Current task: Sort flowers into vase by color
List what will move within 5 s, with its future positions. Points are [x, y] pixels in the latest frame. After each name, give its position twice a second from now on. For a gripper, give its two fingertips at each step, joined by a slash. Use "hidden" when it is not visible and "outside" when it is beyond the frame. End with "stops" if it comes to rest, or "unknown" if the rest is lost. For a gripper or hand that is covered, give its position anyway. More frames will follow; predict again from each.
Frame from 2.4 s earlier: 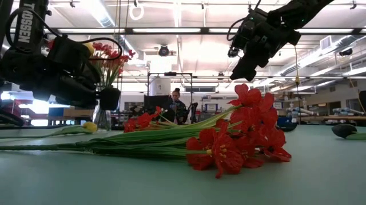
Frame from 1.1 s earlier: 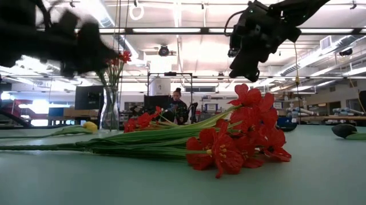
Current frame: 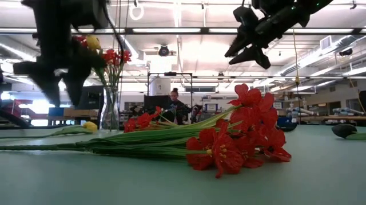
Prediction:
yellow tulip: [58, 132] [58, 132] [63, 132] [94, 105] [138, 54] [123, 30] [123, 41] [122, 49] [124, 76] stops
robot's left gripper: [60, 107]/[78, 105] [63, 127]/[79, 126] [75, 131]/[80, 131] [116, 101]/[116, 101] [156, 38]/[156, 38] [128, 14]/[128, 14] [128, 28]/[128, 28] [125, 34]/[129, 34] [115, 23]/[125, 23] [114, 7]/[118, 2] outside
robot's right gripper: [225, 57]/[229, 64] [223, 69]/[226, 75] [225, 69]/[229, 75] [228, 71]/[231, 76] [229, 73]/[233, 78] [228, 72]/[231, 77] [227, 71]/[230, 76] [226, 70]/[229, 75] [223, 66]/[227, 73] [200, 74]/[201, 84] [190, 105]/[192, 111]

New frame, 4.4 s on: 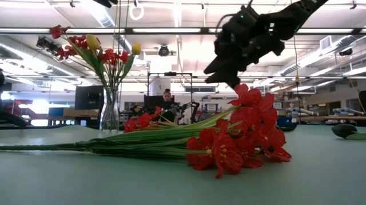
red flower bunch: [170, 124] [170, 124] [172, 124] [174, 117] [174, 106] hidden hidden hidden hidden hidden hidden
robot's left gripper: [112, 8]/[118, 4] outside outside [72, 9]/outside [79, 4]/outside outside outside outside outside outside outside
robot's right gripper: [204, 73]/[205, 82] [190, 99]/[191, 105] [200, 136]/[205, 138] [203, 140]/[204, 140] [191, 99]/[192, 100] [192, 28]/[193, 30] outside outside outside outside outside

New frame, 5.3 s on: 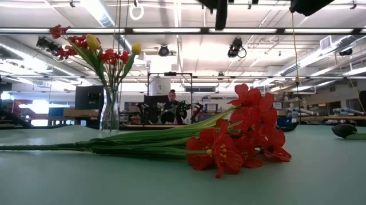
robot's right gripper: outside outside/[178, 9] [176, 4]/[180, 21] [178, 9]/[182, 26] [178, 11]/[182, 27] [177, 11]/[182, 27] [177, 9]/[181, 26] [184, 41]/[193, 61] [208, 80]/[223, 98] [300, 124]/[323, 128] [360, 106]/outside

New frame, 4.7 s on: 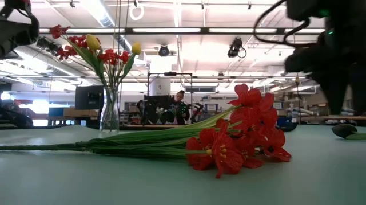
black tulip: [350, 133] [350, 133] [350, 133] [350, 133] [349, 133] [310, 104] [231, 40] [200, 23] [190, 21] [187, 21] [187, 19]
robot's right gripper: [335, 115]/[358, 115] outside outside outside outside [319, 113]/[320, 113] [224, 42]/[224, 42] outside outside outside outside

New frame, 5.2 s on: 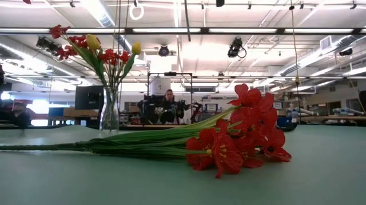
robot's right gripper: outside outside [190, 3]/[192, 8] [198, 21]/[201, 26] [203, 28]/[206, 33] [203, 30]/[207, 34] stops

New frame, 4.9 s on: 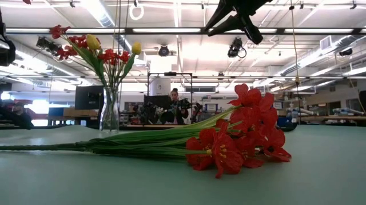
red flower bunch: [197, 140] [197, 140] [197, 140] [197, 140] [197, 140] [197, 140] [197, 140] [196, 141] [196, 142] [197, 117] [212, 58]
robot's right gripper: [205, 32]/[208, 36] [204, 32]/[208, 37] [207, 35]/[210, 40] [207, 36]/[210, 41] [208, 33]/[212, 39] [169, 48]/[174, 56] [160, 74]/[166, 89] [156, 104]/[156, 113] [162, 145]/[160, 146] [178, 142]/[178, 143] [197, 64]/[198, 66]

